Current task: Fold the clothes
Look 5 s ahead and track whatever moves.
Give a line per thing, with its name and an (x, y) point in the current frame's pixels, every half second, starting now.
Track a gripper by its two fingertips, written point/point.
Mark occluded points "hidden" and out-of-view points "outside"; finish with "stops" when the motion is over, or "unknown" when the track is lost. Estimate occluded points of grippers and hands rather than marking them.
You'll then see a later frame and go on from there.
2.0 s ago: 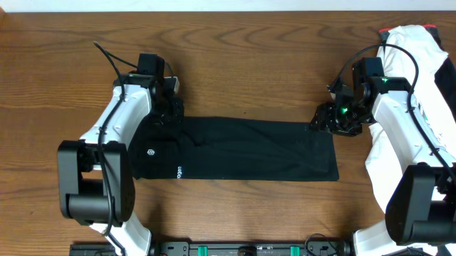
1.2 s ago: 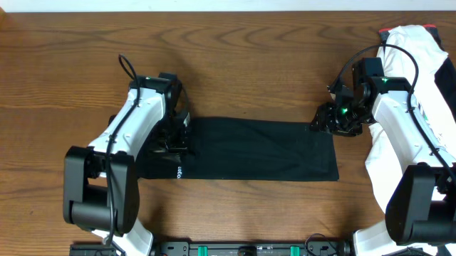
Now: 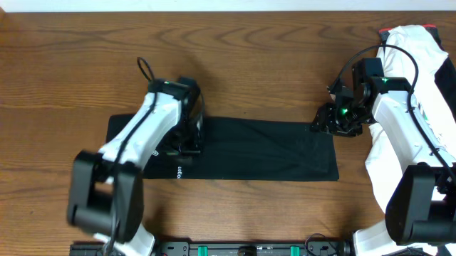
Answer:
black garment with white logo: (225, 149) (225, 149) (225, 149) (225, 149) (225, 149) (225, 149) (225, 149) (225, 149) (226, 149) (232, 148) (242, 146)
robot's left gripper: (192, 160)/(193, 160) (192, 143)/(192, 143) (185, 178)/(185, 178) (177, 147)/(178, 147) (160, 177)/(160, 177) (161, 139)/(162, 138) (167, 145)/(168, 145) (168, 145)/(168, 145) (168, 145)/(168, 145) (166, 145)/(167, 145) (156, 126)/(157, 126)
robot's right gripper: (312, 128)/(327, 131) (312, 128)/(327, 132) (312, 128)/(327, 132) (312, 129)/(327, 132) (312, 129)/(327, 132) (334, 124)/(356, 134) (332, 138)/(354, 148) (316, 143)/(335, 149) (313, 147)/(326, 151) (324, 154)/(324, 154) (364, 132)/(364, 132)

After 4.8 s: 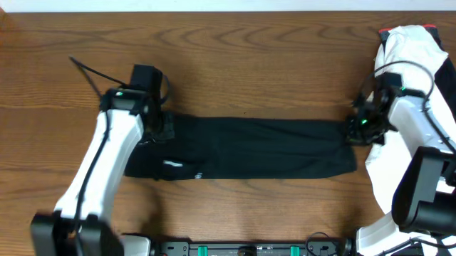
black garment with white logo: (235, 147) (252, 144) (231, 145) (222, 146) stops
robot's left gripper: (161, 133)/(162, 133) (149, 124)/(151, 124) (148, 126)/(150, 126) (148, 128)/(150, 128) (148, 128)/(149, 128) (148, 129)/(149, 129) (148, 131)/(149, 131) (148, 131)/(149, 131) (145, 131)/(148, 131) stops
robot's right gripper: (348, 142)/(348, 142) (348, 131)/(348, 131) (279, 131)/(279, 131) (246, 138)/(247, 138) (230, 133)/(242, 132) (271, 128)/(274, 128) (264, 146)/(266, 146) (222, 164)/(222, 164) (250, 145)/(251, 144) (259, 149)/(259, 149) (227, 174)/(227, 174)

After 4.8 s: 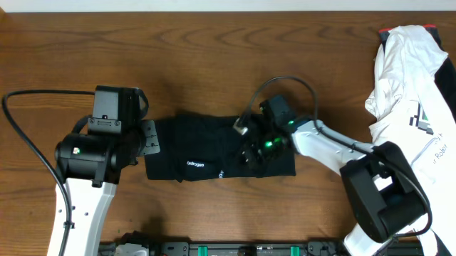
robot's left gripper: (142, 132)/(151, 131) (142, 132)/(151, 130) (142, 132)/(151, 130) (148, 134)/(158, 133) (208, 142)/(220, 146) (238, 145)/(245, 145) (230, 180)/(231, 180) (220, 156)/(231, 156) (212, 135)/(226, 136) (221, 124)/(221, 124) (198, 118)/(211, 119)
robot's right gripper: (232, 165)/(232, 165) (229, 157)/(229, 157) (242, 132)/(242, 132) (219, 126)/(220, 126) (287, 123)/(292, 126) (299, 144)/(301, 144) (302, 144)/(304, 144) (292, 145)/(305, 147) (288, 151)/(300, 153) (285, 166)/(288, 166) (282, 164)/(292, 165)

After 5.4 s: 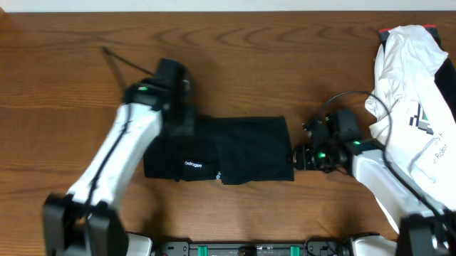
black garment with white logo: (219, 149) (219, 149) (219, 149) (218, 149) (217, 148) (214, 148) (227, 148) (242, 148) (247, 151) (251, 153) (250, 155)
robot's left gripper: (172, 125)/(192, 125) (146, 145)/(167, 139) (151, 151)/(171, 143) (159, 147)/(177, 141) (176, 154)/(177, 153) (167, 137)/(168, 136) (203, 131)/(204, 131) (248, 142)/(248, 142) (270, 147)/(274, 147) (276, 141)/(286, 140) (228, 138)/(240, 138)
robot's right gripper: (288, 158)/(300, 158) (289, 147)/(308, 146) (290, 151)/(309, 150) (290, 151)/(309, 150) (291, 151)/(309, 151) (291, 152)/(309, 151) (294, 151)/(313, 152) (301, 156)/(320, 161) (301, 162)/(320, 167) (300, 161)/(320, 166) (288, 158)/(306, 159)

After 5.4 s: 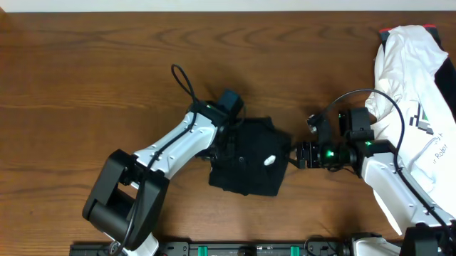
black garment with white logo: (249, 156) (250, 154) (246, 155) (242, 156) stops
robot's left gripper: (218, 155)/(225, 155) (213, 156)/(228, 157) (209, 159)/(223, 161) (180, 136)/(204, 134) (202, 138)/(205, 138) (190, 144)/(193, 144) (193, 121)/(200, 122) (206, 138)/(211, 139) (186, 134)/(199, 135) (183, 152)/(207, 148) (203, 163)/(225, 152)
robot's right gripper: (283, 155)/(298, 155) (272, 150)/(280, 148) (278, 133)/(282, 132) (279, 132)/(285, 132) (251, 149)/(255, 148) (250, 150)/(254, 149) (239, 139)/(244, 137) (240, 148)/(244, 148) (235, 147)/(241, 146) (256, 133)/(265, 132) (289, 131)/(302, 131)

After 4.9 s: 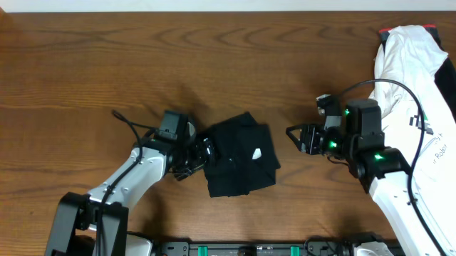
black garment with white logo: (239, 156) (229, 143) (200, 105) (151, 109) (120, 112) stops
robot's left gripper: (199, 166)/(222, 155) (219, 161)/(220, 160) (177, 105)/(179, 104) (117, 132)/(117, 130) (107, 139)/(106, 124) (116, 152)/(115, 124) (118, 160)/(138, 141) (123, 155)/(164, 159) (109, 157)/(153, 159) stops
robot's right gripper: (288, 131)/(301, 130) (292, 131)/(305, 131) (293, 135)/(306, 136) (294, 136)/(306, 136) (294, 137)/(306, 138) (294, 140)/(307, 141) (295, 138)/(310, 138) (346, 103)/(372, 109) (345, 99)/(383, 106) (345, 101)/(383, 107) (343, 140)/(384, 142)

